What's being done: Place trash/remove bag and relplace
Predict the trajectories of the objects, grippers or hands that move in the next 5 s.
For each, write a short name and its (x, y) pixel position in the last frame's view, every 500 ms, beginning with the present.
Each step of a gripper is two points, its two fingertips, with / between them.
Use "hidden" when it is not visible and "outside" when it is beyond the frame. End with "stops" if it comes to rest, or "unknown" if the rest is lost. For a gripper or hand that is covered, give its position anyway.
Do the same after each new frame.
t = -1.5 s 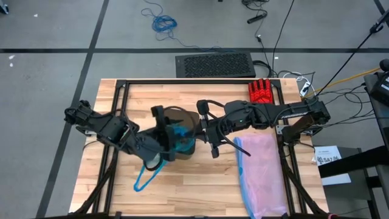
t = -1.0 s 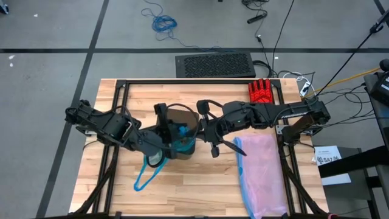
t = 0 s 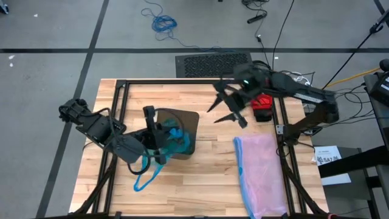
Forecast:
teal trash bag: (173, 143) (170, 143) (168, 143) (167, 143) (167, 142) (167, 142) (165, 144) (163, 144) (164, 136) (168, 125) (182, 109)
brown plastic bin: (180, 134) (179, 134) (177, 134) (176, 134) (176, 134) (176, 134) (174, 134) stops
robot's left gripper: (180, 127)/(180, 127) (178, 131)/(178, 131) (178, 131)/(178, 131) (170, 133)/(170, 133) (162, 138)/(162, 138) (161, 139)/(161, 139) (161, 139)/(161, 139) (162, 138)/(162, 139) (160, 137)/(161, 142) (157, 129)/(160, 139) (151, 132)/(155, 142)
robot's right gripper: (213, 123)/(207, 113) (182, 131)/(175, 123) (171, 135)/(170, 134) (170, 133)/(170, 133) (173, 133)/(173, 133) (183, 136)/(178, 127) (173, 149)/(164, 134) (165, 150)/(161, 143) (164, 136)/(164, 136) (171, 124)/(171, 124) (184, 87)/(184, 87)

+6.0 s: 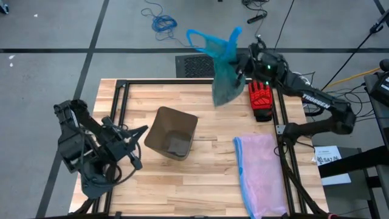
teal trash bag: (226, 71) (226, 85) (226, 94) stops
robot's left gripper: (148, 126)/(148, 126) (156, 132)/(156, 132) (161, 126)/(161, 126) (161, 124)/(161, 124) (161, 124)/(161, 124) (161, 124)/(161, 124) (161, 124)/(161, 124) (161, 124)/(161, 124) (161, 124)/(161, 124) (160, 119)/(160, 119) (160, 118)/(160, 118)
robot's right gripper: (225, 60)/(225, 60) (233, 78)/(233, 78) (236, 93)/(236, 93) (236, 100)/(236, 100) (232, 90)/(235, 86) (235, 96)/(242, 89) (241, 88)/(245, 85) (234, 99)/(235, 99) (237, 90)/(239, 89) (238, 114)/(243, 109) (242, 150)/(247, 145)

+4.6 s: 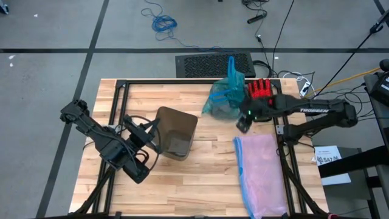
pink trash bag with blue rim: (260, 176) (260, 176) (260, 176) (258, 174) (239, 151) (221, 122) (208, 108) (203, 106) (198, 104) (194, 102) (190, 100)
robot's left gripper: (160, 118)/(160, 118) (160, 118)/(160, 118) (160, 118)/(160, 118) (160, 118)/(160, 118) (161, 119)/(161, 119) (169, 119)/(171, 121) (192, 118)/(196, 128) (205, 112)/(209, 124) (204, 107)/(209, 117) (193, 107)/(193, 107) (171, 89)/(171, 89)
robot's right gripper: (239, 120)/(243, 115) (240, 153)/(246, 148) (238, 152)/(245, 149) (238, 149)/(239, 148) (220, 131)/(220, 131) (213, 111)/(213, 111) (208, 102)/(208, 102) (207, 101)/(207, 101) (207, 101)/(207, 101) (211, 95)/(211, 95) (215, 81)/(215, 81)

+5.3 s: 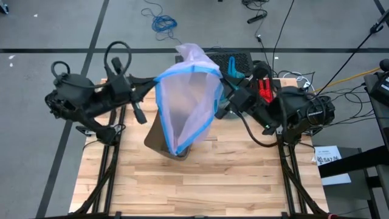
pink trash bag with blue rim: (188, 99) (182, 100) (177, 102) (173, 102) (169, 102) (165, 104) (163, 108) (162, 111) (157, 111) (155, 118) (157, 121)
robot's left gripper: (161, 79)/(161, 79) (150, 85)/(150, 85) (138, 83)/(138, 83) (133, 82)/(133, 82) (128, 74)/(128, 74) (125, 77)/(125, 77) (124, 79)/(124, 79) (126, 82)/(126, 82) (128, 84)/(128, 84) (133, 92)/(133, 92) (139, 102)/(139, 102)
robot's right gripper: (217, 72)/(217, 72) (214, 73)/(214, 73) (213, 77)/(213, 77) (206, 77)/(206, 77) (213, 73)/(222, 61) (231, 62)/(240, 54) (196, 111)/(196, 111) (179, 120)/(179, 120) (165, 117)/(165, 117) (168, 126)/(168, 126) (188, 120)/(188, 120)

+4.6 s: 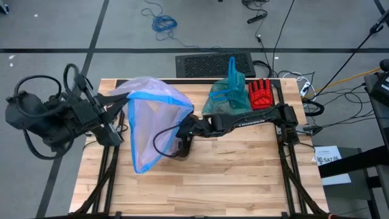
pink trash bag with blue rim: (154, 119) (158, 122) (162, 124) (166, 125) (169, 124) (167, 121) (165, 118) (167, 113) (178, 113) (181, 108) (179, 113)
brown plastic bin: (172, 134) (176, 135) (180, 137) (180, 137) (179, 137) (179, 137) (178, 137) (178, 135) (180, 132) stops
robot's left gripper: (134, 94)/(134, 94) (140, 103)/(140, 103) (143, 107)/(143, 107) (155, 110)/(155, 110) (156, 113)/(156, 113) (156, 113)/(156, 113) (157, 111)/(157, 111) (159, 115)/(159, 115) (169, 114)/(169, 114) (178, 113)/(178, 113) (177, 116)/(177, 116)
robot's right gripper: (172, 124)/(172, 124) (192, 119)/(192, 119) (212, 117)/(212, 111) (201, 127)/(203, 110) (191, 157)/(189, 149) (183, 156)/(182, 149) (172, 147)/(172, 139) (181, 134)/(181, 134) (191, 147)/(191, 147) (173, 125)/(173, 125) (189, 135)/(189, 135)

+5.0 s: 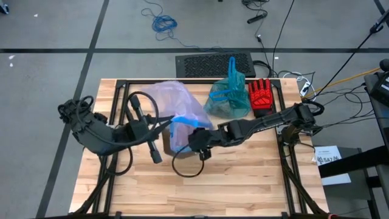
pink trash bag with blue rim: (179, 113) (184, 119) (183, 119) (182, 119) (182, 120) (182, 120) (182, 121) (183, 123) (184, 125) stops
robot's left gripper: (177, 116)/(177, 116) (177, 122)/(177, 122) (170, 119)/(170, 119) (169, 119)/(169, 119) (171, 122)/(171, 122) (174, 128)/(176, 133) (154, 113)/(160, 120) (161, 94)/(161, 94) (168, 115)/(168, 115) (172, 120)/(172, 120) (160, 95)/(160, 95)
robot's right gripper: (189, 135)/(189, 135) (188, 139)/(188, 139) (195, 146)/(195, 144) (192, 129)/(196, 117) (184, 110)/(188, 102) (189, 105)/(189, 105) (192, 115)/(192, 115) (194, 125)/(194, 125) stops

